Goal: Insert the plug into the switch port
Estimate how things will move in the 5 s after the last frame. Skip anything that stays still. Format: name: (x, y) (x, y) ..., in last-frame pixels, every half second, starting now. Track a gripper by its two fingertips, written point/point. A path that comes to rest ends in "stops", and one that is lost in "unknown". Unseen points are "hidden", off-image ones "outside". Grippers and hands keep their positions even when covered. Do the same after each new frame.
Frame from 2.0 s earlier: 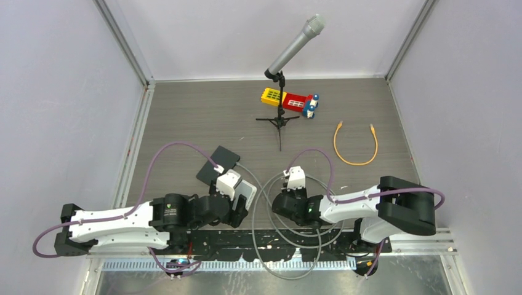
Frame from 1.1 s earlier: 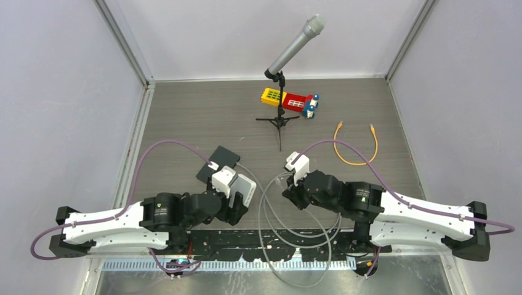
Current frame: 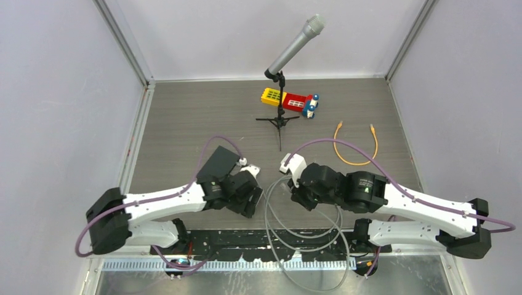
small white network switch: hidden hidden hidden (242, 199) (244, 198) (253, 195) (252, 196) (237, 203) (241, 202) stops
robot's left gripper: (236, 203)/(253, 211) (226, 206)/(243, 211) (229, 204)/(252, 208) (231, 205)/(250, 207) (228, 204)/(247, 209) (239, 196)/(256, 208) (238, 195)/(255, 207) (226, 204)/(243, 213) (230, 206)/(247, 213) (232, 206)/(253, 214) (235, 208)/(252, 215)
robot's right gripper: (294, 197)/(294, 197) (288, 198)/(288, 198) (288, 200)/(288, 200) (288, 200)/(288, 200) (289, 199)/(289, 199) (281, 201)/(281, 201) (283, 203)/(283, 203) (283, 206)/(283, 206) stops

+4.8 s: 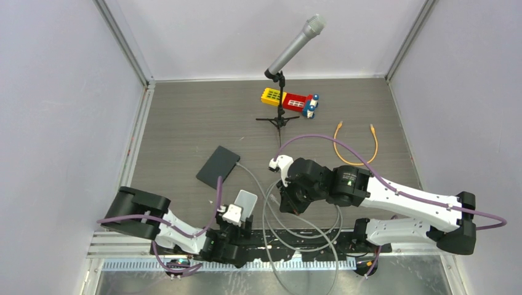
small white network switch: (244, 205) (243, 203) (239, 197) (245, 193) (255, 193) (257, 193) stops
robot's left gripper: (234, 207)/(253, 215) (235, 211)/(252, 218) (221, 197)/(236, 205) (226, 190)/(243, 198) (242, 194)/(256, 205) (243, 193)/(258, 205) stops

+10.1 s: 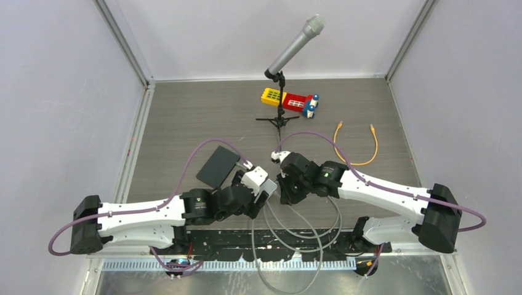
small white network switch: (263, 189) (266, 189) (267, 189) (251, 153) (255, 146) (267, 159) (266, 174) (262, 182) (265, 186) (268, 178) (263, 160)
long grey coiled cable: (292, 227) (294, 226) (294, 226) (290, 216) (289, 212) (291, 217) (293, 220) (293, 221) (294, 222) (293, 222) (291, 216)
robot's left gripper: (250, 190)/(265, 203) (253, 192)/(267, 205) (255, 191)/(269, 205) (281, 226)/(282, 229) (282, 226)/(282, 227) (259, 204)/(263, 210) (235, 162)/(258, 175) (254, 166)/(272, 176) (261, 168)/(274, 176) (274, 172)/(286, 180) (242, 167)/(261, 176)
robot's right gripper: (283, 200)/(283, 200) (286, 198)/(286, 198) (288, 198)/(288, 198) (271, 172)/(271, 172) (275, 161)/(275, 161) (292, 172)/(292, 172) (291, 183)/(291, 183) (285, 187)/(285, 187) (287, 190)/(287, 190) (290, 195)/(290, 195) (287, 172)/(287, 172)

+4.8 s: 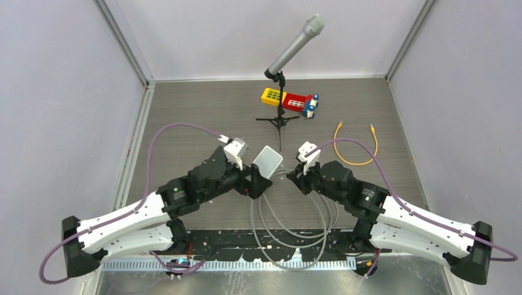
small white network switch: (266, 163) (256, 153) (252, 147) stops
long grey coiled cable: (292, 218) (290, 210) (289, 204) stops
short orange ethernet cable: (356, 146) (356, 146) (356, 146) (356, 146) (356, 146) (355, 146) (355, 146) (355, 146) (355, 146) (356, 147) (337, 155)
robot's left gripper: (255, 170)/(272, 181) (221, 167)/(242, 173) (213, 173)/(234, 177) (213, 176)/(235, 180) (219, 179)/(241, 186) (218, 179)/(239, 185) (216, 178)/(238, 183) (214, 175)/(237, 179) (213, 175)/(236, 180) (211, 175)/(233, 179) (211, 168)/(233, 173)
robot's right gripper: (288, 174)/(288, 174) (276, 164)/(276, 164) (272, 155)/(273, 154) (278, 147)/(294, 141) (326, 139)/(342, 143) (335, 133)/(336, 134) (343, 129)/(343, 129) (330, 136)/(341, 140) (332, 132)/(337, 134) (335, 135)/(335, 135) (326, 142)/(326, 142)

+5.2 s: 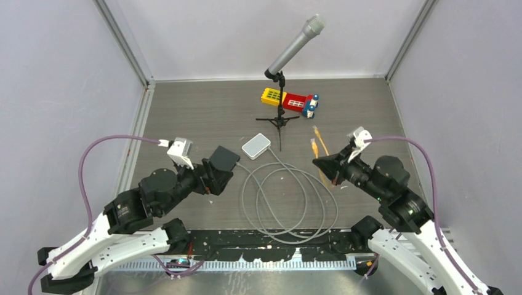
short orange ethernet cable: (323, 159) (312, 156) (312, 160) (298, 167) (296, 171) (296, 174) (295, 171) (283, 163) (287, 158) (284, 159) (286, 164)
robot's left gripper: (212, 167)/(233, 171) (211, 167)/(231, 171) (235, 162)/(251, 175) (276, 157)/(283, 175) (287, 155)/(291, 168) (295, 162)/(296, 163) (290, 155)/(290, 156) (282, 142)/(283, 142) (284, 141)/(285, 142) (282, 140)/(283, 140) (280, 140)/(281, 140)
robot's right gripper: (314, 158)/(314, 158) (309, 166)/(309, 166) (304, 171)/(304, 171) (291, 171)/(291, 171) (290, 176)/(290, 176) (290, 178)/(290, 178) (293, 182)/(295, 170) (291, 166)/(297, 152) (283, 158)/(286, 150) (282, 155)/(286, 146) (283, 153)/(283, 153)

